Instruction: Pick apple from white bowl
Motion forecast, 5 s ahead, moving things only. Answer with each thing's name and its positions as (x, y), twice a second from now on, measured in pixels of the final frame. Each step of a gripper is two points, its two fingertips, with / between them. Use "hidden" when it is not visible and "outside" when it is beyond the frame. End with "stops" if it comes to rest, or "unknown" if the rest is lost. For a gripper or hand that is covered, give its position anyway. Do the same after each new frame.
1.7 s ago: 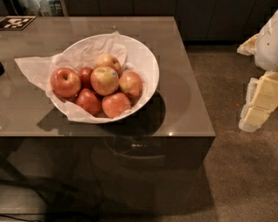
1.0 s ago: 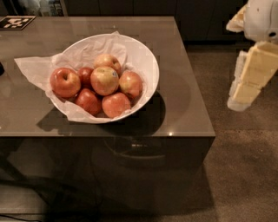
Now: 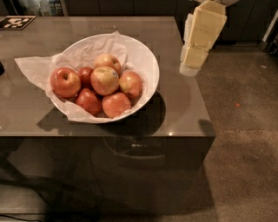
robot gripper: (187, 74)/(181, 0) (169, 78)/(165, 11) (154, 84)/(152, 21) (141, 92)/(140, 30) (133, 96)/(132, 35) (128, 97)/(127, 37) (119, 99)/(119, 41) (112, 101)/(113, 45) (110, 103)/(112, 47) (108, 103)/(111, 48) (107, 103)/(112, 51)

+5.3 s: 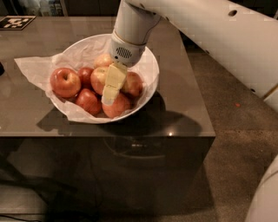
red-yellow apple with sticker: (105, 81) (105, 81) (103, 80) (100, 80) (99, 80) (97, 80) (93, 78) (92, 77) (92, 76) (95, 77) (107, 79)
robot gripper: (107, 104)/(113, 52) (109, 101)/(113, 58) (108, 99)/(111, 63) (106, 96)/(110, 67) (107, 92)/(111, 71) (105, 91)/(109, 70) (98, 87)/(102, 69) (99, 82)/(103, 71) (99, 81)/(103, 71) (97, 85)/(103, 64) (91, 98)/(104, 45)

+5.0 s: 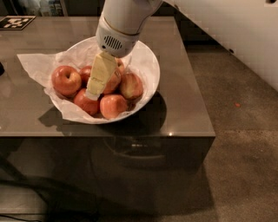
red-yellow apple with sticker: (107, 79) (107, 79) (107, 79) (106, 79) (106, 79) (106, 79) (106, 79) (106, 79) (106, 80) (104, 81) (98, 82)
robot gripper: (91, 98)/(104, 45) (92, 100)/(105, 46) (93, 105)/(109, 52) (94, 104)/(110, 54) (96, 100)/(111, 58) (99, 95)/(110, 64) (103, 91)/(110, 70) (103, 91)/(110, 70) (103, 89)/(109, 70) (103, 84)/(108, 69) (106, 72)/(107, 67)

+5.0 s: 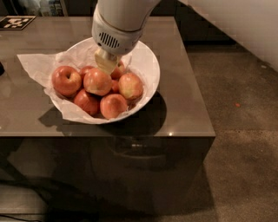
robot gripper: (106, 72)/(107, 67) (106, 72)/(107, 67) (103, 78)/(108, 62) (95, 87)/(108, 55) (84, 92)/(104, 51) (72, 97)/(100, 46) (64, 98)/(98, 43) (68, 99)/(104, 46) (71, 99)/(110, 47) (72, 99)/(111, 50) (74, 98)/(114, 52)

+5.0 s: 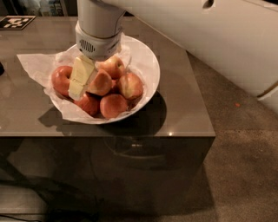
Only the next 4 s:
red-yellow apple with sticker: (98, 82) (98, 82) (98, 82) (98, 82) (98, 82) (96, 80) (91, 75) (86, 60) (83, 43)
robot gripper: (74, 98)/(114, 52) (76, 100)/(117, 57) (77, 103)/(117, 61) (83, 99)/(113, 69) (89, 95)/(109, 77) (87, 93)/(107, 76) (81, 89)/(103, 71) (76, 76)/(99, 56) (73, 60)/(96, 39)

